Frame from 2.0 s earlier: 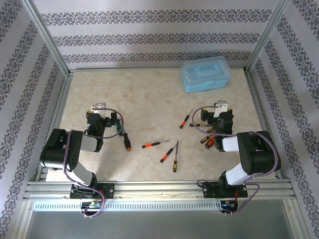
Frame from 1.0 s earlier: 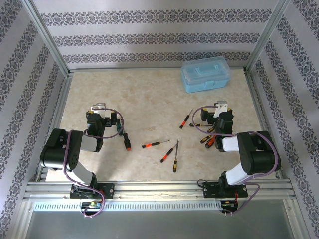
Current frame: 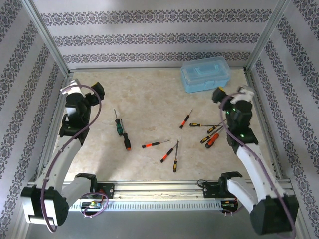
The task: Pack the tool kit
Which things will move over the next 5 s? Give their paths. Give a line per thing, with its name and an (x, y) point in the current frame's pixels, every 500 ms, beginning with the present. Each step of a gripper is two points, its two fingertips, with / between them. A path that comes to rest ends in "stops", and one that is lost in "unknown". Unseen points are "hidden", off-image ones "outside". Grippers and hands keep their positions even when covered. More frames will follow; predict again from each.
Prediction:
blue plastic toolbox with clear lid: (205, 75) (205, 75) (205, 75) (205, 75) (205, 75) (205, 75) (204, 75) (193, 77) (182, 82) (176, 88) (169, 95)
robot's left gripper: (79, 92)/(96, 84) (95, 114)/(106, 105) (103, 120)/(114, 111) (109, 120)/(119, 110) (110, 120)/(119, 110) (111, 122)/(120, 111) (110, 121)/(119, 111) (109, 120)/(118, 109) (112, 111)/(121, 101) (130, 98)/(142, 92) (142, 88)/(157, 86)
robot's right gripper: (220, 88)/(237, 95) (224, 102)/(235, 110) (224, 101)/(232, 108) (221, 86)/(229, 97) (214, 71)/(222, 83) (211, 69)/(218, 81) (209, 72)/(215, 81) (199, 74)/(206, 81) (174, 85)/(183, 89) (172, 94)/(183, 95) (180, 98)/(191, 102)

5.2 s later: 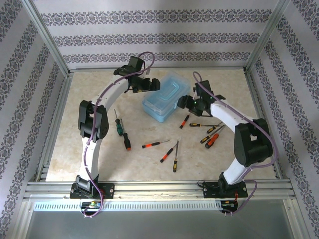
blue plastic toolbox with clear lid: (166, 97) (166, 100) (166, 104) (165, 105) (164, 105) (163, 105) (162, 104) stops
robot's left gripper: (144, 90)/(157, 88) (148, 102)/(161, 100) (145, 96)/(159, 95) (149, 92)/(165, 95) (148, 93)/(164, 96) (150, 98)/(163, 100) (148, 98)/(160, 99) stops
robot's right gripper: (179, 104)/(189, 110) (180, 100)/(189, 106) (179, 94)/(185, 99) (174, 91)/(180, 95) (181, 90)/(188, 96) (180, 102)/(186, 108) (179, 101)/(181, 108) (174, 101)/(176, 108) (174, 99)/(174, 106) stops

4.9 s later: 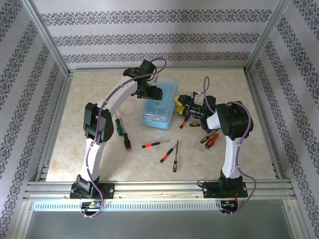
robot's left gripper: (146, 98)/(158, 99) (146, 98)/(157, 99) (146, 97)/(158, 99) (148, 97)/(159, 100) (151, 92)/(162, 97) (152, 89)/(164, 95) (151, 88)/(162, 95) (151, 89)/(160, 93) (149, 88)/(158, 92) stops
robot's right gripper: (174, 99)/(174, 106) (179, 95)/(178, 101) (180, 97)/(179, 103) (189, 95)/(190, 101) (190, 99)/(193, 106) (186, 98)/(186, 105) (181, 98)/(183, 105) (179, 97)/(181, 104) (175, 95)/(176, 101) (173, 95)/(173, 101) (173, 94)/(173, 100)

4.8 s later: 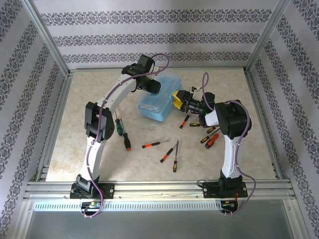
robot's left gripper: (148, 88)/(157, 90) (148, 88)/(157, 91) (148, 88)/(157, 91) (150, 87)/(158, 90) (152, 90)/(159, 92) (153, 91)/(162, 91) (149, 91)/(162, 93) (149, 90)/(162, 93) (145, 89)/(158, 93) (145, 92)/(157, 95) (145, 92)/(157, 95)
robot's right gripper: (173, 94)/(173, 100) (173, 94)/(173, 100) (177, 90)/(177, 96) (187, 88)/(187, 92) (184, 93)/(189, 97) (185, 99)/(192, 103) (185, 100)/(192, 104) (183, 100)/(191, 104) stops

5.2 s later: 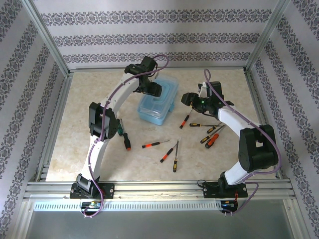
blue plastic toolbox with clear lid: (158, 101) (162, 100) (166, 98) (167, 96) (166, 94) (166, 95) (165, 97) (163, 99) (168, 100) (168, 100) (165, 99)
robot's left gripper: (146, 92)/(157, 95) (149, 93)/(160, 94) (152, 94)/(162, 91) (150, 95)/(163, 90) (125, 93)/(138, 87) (122, 103)/(135, 99) (122, 109)/(135, 106) (119, 110)/(132, 106) (120, 107)/(133, 102) (118, 104)/(132, 99) (115, 106)/(129, 100)
robot's right gripper: (182, 100)/(188, 104) (179, 97)/(185, 102) (175, 91)/(180, 96) (173, 86)/(177, 92) (166, 82)/(170, 86) (152, 84)/(159, 87) (144, 87)/(152, 89) (151, 86)/(159, 89) (190, 90)/(198, 93) (191, 103)/(198, 106) (183, 104)/(190, 108)

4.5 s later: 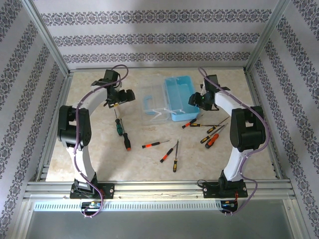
blue plastic toolbox with clear lid: (168, 100) (165, 99) (162, 98) stops
green-handled screwdriver: (119, 125) (119, 125) (119, 125) (119, 125) (117, 125) (114, 125) (115, 110) (135, 98) (157, 97) (163, 98) (167, 98)
robot's left gripper: (118, 104)/(132, 100) (115, 105)/(130, 100) (103, 117)/(116, 112) (111, 129)/(120, 125) (114, 131)/(121, 127) (114, 131)/(118, 129) (108, 118)/(112, 116) (136, 95)/(140, 96) (159, 101)/(163, 102) (162, 104)/(166, 105) (165, 107)/(169, 108)
robot's right gripper: (191, 103)/(199, 106) (183, 104)/(190, 108) (185, 97)/(192, 100) (183, 110)/(190, 112) (183, 108)/(190, 111) (184, 108)/(191, 110) (184, 108)/(190, 111) (181, 101)/(186, 105) (171, 93)/(174, 97) (167, 94)/(169, 98) (166, 94)/(168, 96)

